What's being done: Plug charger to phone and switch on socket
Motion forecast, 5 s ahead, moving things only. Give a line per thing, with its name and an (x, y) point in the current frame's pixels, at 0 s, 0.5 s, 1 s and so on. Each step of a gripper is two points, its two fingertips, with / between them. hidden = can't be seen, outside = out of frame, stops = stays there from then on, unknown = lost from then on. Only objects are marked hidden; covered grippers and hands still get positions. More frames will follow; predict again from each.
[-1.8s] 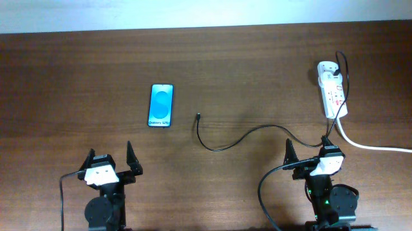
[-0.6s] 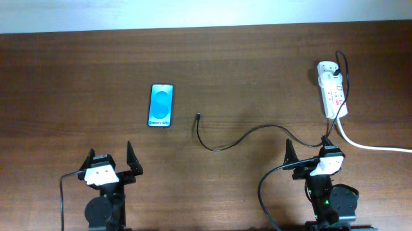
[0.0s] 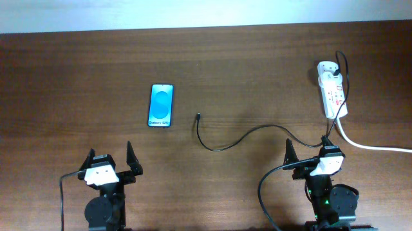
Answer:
robot's left gripper: (93, 152)/(127, 144) (93, 152)/(127, 144) (93, 152)/(127, 144) (93, 152)/(127, 144) (93, 151)/(127, 144) (94, 151)/(129, 144) (95, 125)/(132, 123) (123, 62)/(155, 66) (138, 80)/(166, 81) (148, 103)/(174, 103) (149, 103)/(173, 103)
robot's right gripper: (289, 140)/(322, 137) (289, 140)/(322, 137) (289, 140)/(322, 137) (289, 140)/(322, 137) (288, 139)/(321, 136) (284, 139)/(318, 131) (286, 125)/(322, 113) (279, 95)/(310, 92) (266, 92)/(294, 91) stops

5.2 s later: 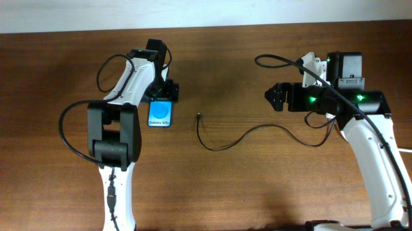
blue-screen phone: (161, 105) (161, 106) (161, 102) (161, 93) (160, 86) (152, 83) (147, 82) (142, 80) (140, 80) (140, 80) (148, 81)
black charger cable: (283, 128) (283, 128) (283, 128) (283, 128) (283, 128) (283, 128) (287, 130) (296, 136) (296, 135) (293, 133) (293, 133)
robot's left gripper: (149, 103)/(174, 103) (151, 103)/(172, 103) (151, 102)/(172, 102) (150, 89)/(172, 86) (150, 86)/(169, 75) (146, 86)/(162, 70) (131, 83)/(143, 65) (131, 84)/(144, 65) (132, 84)/(144, 65) (132, 83)/(145, 65) (137, 88)/(148, 67)
robot's right gripper: (266, 95)/(293, 94) (266, 95)/(293, 94) (266, 95)/(293, 94) (264, 93)/(290, 96) (222, 96)/(243, 100) (207, 136)/(225, 135) (207, 152)/(216, 141) (226, 146)/(227, 145) (235, 124)/(252, 117) (218, 102)/(237, 105) (209, 79)/(224, 81)

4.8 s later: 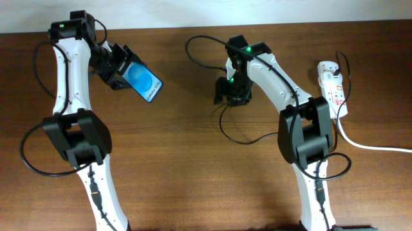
blue-screen phone: (141, 81) (158, 81) (160, 79) (163, 78) (171, 82) (208, 44) (221, 37) (208, 47) (206, 49) (207, 47) (205, 46)
robot's left gripper: (132, 85)/(145, 66) (152, 91)/(160, 69) (154, 91)/(160, 68) (160, 89)/(165, 66) (164, 86)/(167, 69) (173, 61)/(178, 45) (186, 55)/(186, 40) (194, 51)/(197, 37) (203, 49)/(208, 37) (208, 41)/(210, 36) (206, 37)/(206, 36)
robot's right gripper: (216, 102)/(231, 104) (187, 75)/(202, 75) (179, 67)/(198, 66) (167, 73)/(183, 75) (174, 76)/(174, 76) (213, 38)/(213, 38) (231, 39)/(232, 39) (209, 52)/(209, 52) (214, 52)/(214, 53) (212, 50)/(212, 50) (212, 42)/(215, 60)

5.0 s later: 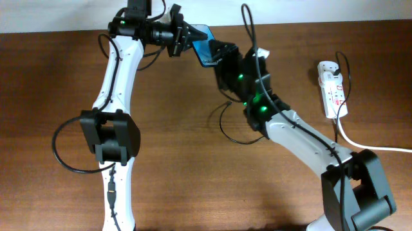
blue-screen phone: (205, 46) (191, 42) (184, 41) (186, 42) (187, 42) (193, 45) (201, 47) (204, 47) (206, 48) stops
black charger cable: (293, 133) (293, 133) (293, 133) (293, 133) (295, 124) (289, 122) (279, 124) (276, 125) stops
robot's left gripper: (206, 37)/(206, 36) (187, 31)/(187, 30) (185, 30)/(185, 29) (188, 31)/(188, 30) (188, 30)/(188, 30) (197, 33)/(197, 32) (207, 35)/(207, 35) (207, 35)/(207, 35) (209, 35)/(209, 35) (213, 37)/(213, 36) (213, 36)/(213, 36)
robot's right gripper: (212, 42)/(215, 60) (248, 63)/(264, 80) (223, 91)/(233, 100) (216, 104)/(222, 109) (228, 86)/(229, 86) (237, 98)/(237, 98) (212, 96)/(212, 96) (206, 100)/(206, 100) (206, 97)/(206, 97) (205, 98)/(205, 98) (207, 94)/(207, 94)

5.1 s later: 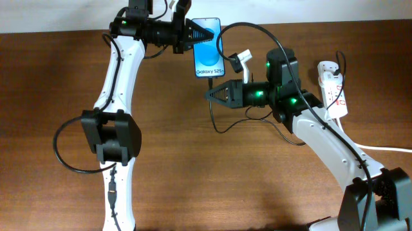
blue-screen phone: (208, 48) (206, 48) (203, 50) (195, 62) (178, 83) (174, 95) (174, 102) stops
black charger cable: (275, 124) (274, 123) (272, 123) (268, 123) (261, 126) stops
robot's left gripper: (213, 36)/(213, 36) (214, 37)/(215, 37) (207, 37)/(207, 37) (197, 54)/(197, 54) (177, 74)/(178, 74) (178, 90)/(178, 90) (175, 96)/(182, 93) (150, 92)/(163, 90) (136, 93)/(160, 90) (120, 85)/(145, 83) (92, 60)/(126, 58)
robot's right gripper: (207, 94)/(207, 94) (218, 91)/(222, 92) (242, 100)/(250, 101) (272, 95)/(283, 97) (302, 93)/(313, 97) (303, 93)/(314, 98) stops

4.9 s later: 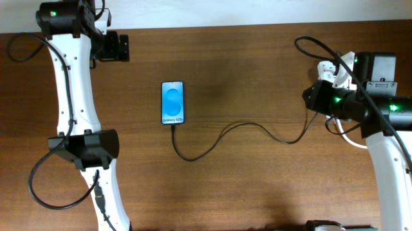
robot's right gripper: (304, 94)/(316, 98) (305, 94)/(317, 98) (360, 61)/(372, 68) (378, 72)/(388, 82) (360, 83)/(370, 94) (344, 85)/(360, 99) (341, 86)/(358, 99) (339, 86)/(357, 99) (339, 89)/(357, 103) (374, 66)/(396, 84) (332, 83)/(365, 90)

